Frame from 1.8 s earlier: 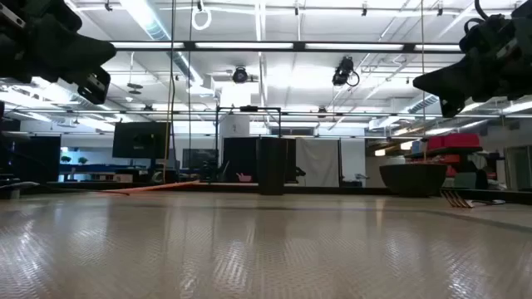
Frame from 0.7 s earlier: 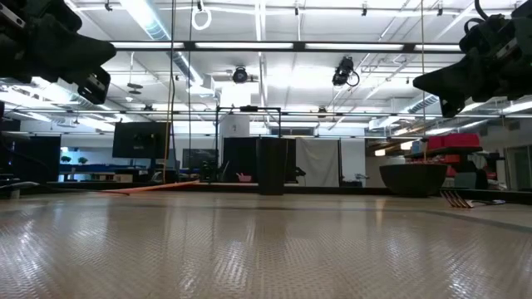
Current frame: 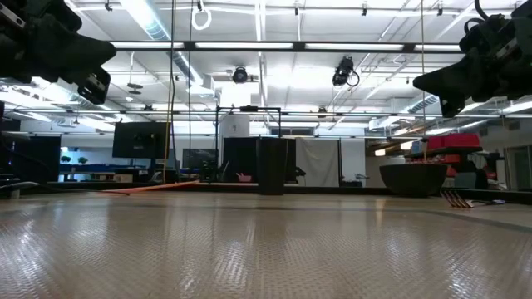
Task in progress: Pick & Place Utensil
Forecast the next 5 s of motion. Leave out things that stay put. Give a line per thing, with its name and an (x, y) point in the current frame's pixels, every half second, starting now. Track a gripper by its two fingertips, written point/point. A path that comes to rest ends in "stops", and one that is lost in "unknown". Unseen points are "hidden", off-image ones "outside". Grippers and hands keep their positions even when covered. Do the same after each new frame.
dark bowl: (413, 179) (413, 179) (413, 179) (413, 179) (413, 179) (413, 179) (413, 179) (417, 180) (423, 180) (418, 168) (393, 147)
robot's right gripper: (414, 84)/(413, 85) (411, 72)/(410, 73) (413, 39)/(412, 41) (388, 71)/(389, 72) (383, 105)/(397, 107) (386, 145)/(407, 142) (382, 168)/(401, 166) (389, 170)/(398, 169) (396, 172)/(399, 171) (398, 170)/(399, 170) (370, 137)/(370, 137)

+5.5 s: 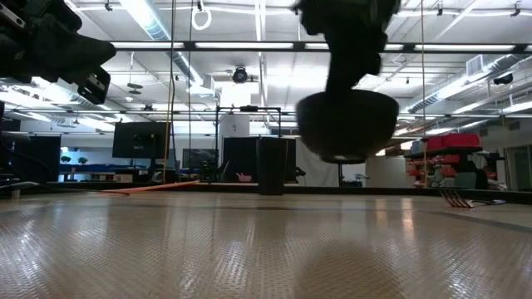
dark bowl: (347, 125) (270, 102) (225, 99) (224, 121) (225, 135) (229, 143) stops
robot's right gripper: (327, 103)/(327, 103) (262, 47)/(262, 47) (267, 72)/(265, 73) (270, 82)/(266, 84) (278, 70)/(272, 74) outside outside/(324, 5) (427, 118)/(446, 118) (447, 186)/(483, 185) (448, 207)/(483, 209) (444, 204)/(468, 205)

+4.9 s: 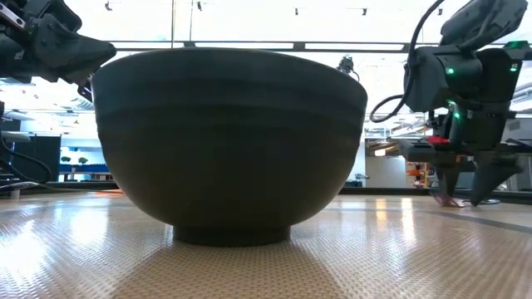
iridescent metal fork: (464, 200) (456, 200) (479, 203) (481, 207) (481, 208) (446, 174) (355, 98) (248, 44) (208, 59) (194, 66) (184, 72)
robot's right gripper: (444, 203)/(470, 205) (449, 206)/(463, 206) (472, 211)/(481, 211) (484, 211)/(493, 211) (483, 219)/(491, 219) (475, 206)/(476, 206) (332, 89)/(333, 89) (207, 29)/(207, 30) (196, 78)/(197, 79) (182, 71)/(183, 73) (174, 84)/(175, 86)

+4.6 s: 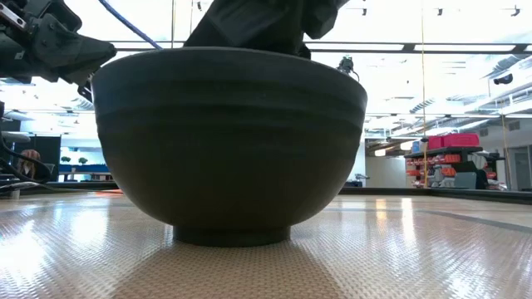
iridescent metal fork: (193, 67) (181, 73) (168, 87) (156, 100) (145, 112) stops
robot's right gripper: (180, 73)/(181, 74) (175, 88)/(177, 90) (181, 78)/(182, 79) (163, 97)/(164, 98) (183, 131)/(183, 131) (183, 131)/(187, 134) (186, 133)/(190, 136) (186, 124)/(194, 132) (173, 7)/(186, 28) (222, 27)/(244, 35) (257, 134)/(283, 131)

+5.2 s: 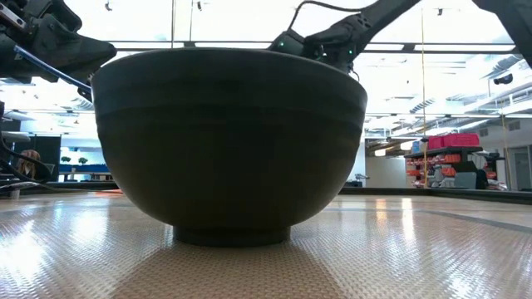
tall dark cup: hidden hidden hidden hidden hidden hidden hidden (282, 88) (367, 90) (411, 125) (411, 141)
robot's right gripper: (264, 144)/(291, 144) (264, 150)/(290, 151) (261, 147)/(284, 148) (251, 149)/(272, 150) (247, 141)/(268, 143) (245, 145)/(264, 148) (240, 124)/(256, 126) (274, 53)/(282, 68) (377, 41)/(355, 68) (429, 73)/(389, 95) (431, 90)/(389, 104)

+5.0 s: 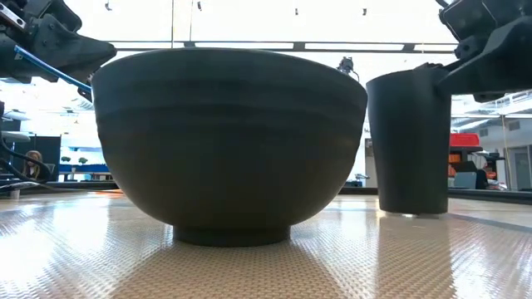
robot's left gripper: (115, 52)/(113, 50) (115, 52)/(113, 50) (115, 52)/(113, 50) (116, 51)/(113, 48) (117, 40)/(114, 37) (128, 46)/(126, 44) (137, 58)/(136, 56) (147, 107)/(149, 98) (125, 133)/(134, 126) (86, 170)/(99, 169) (48, 189)/(62, 194)
robot's right gripper: (431, 90)/(389, 104) (426, 87)/(381, 106) (432, 76)/(382, 101) (421, 75)/(378, 101) (444, 114)/(394, 132) (482, 154)/(431, 158) (451, 110)/(437, 103) (359, 70)/(361, 67) (335, 46)/(340, 50) stops

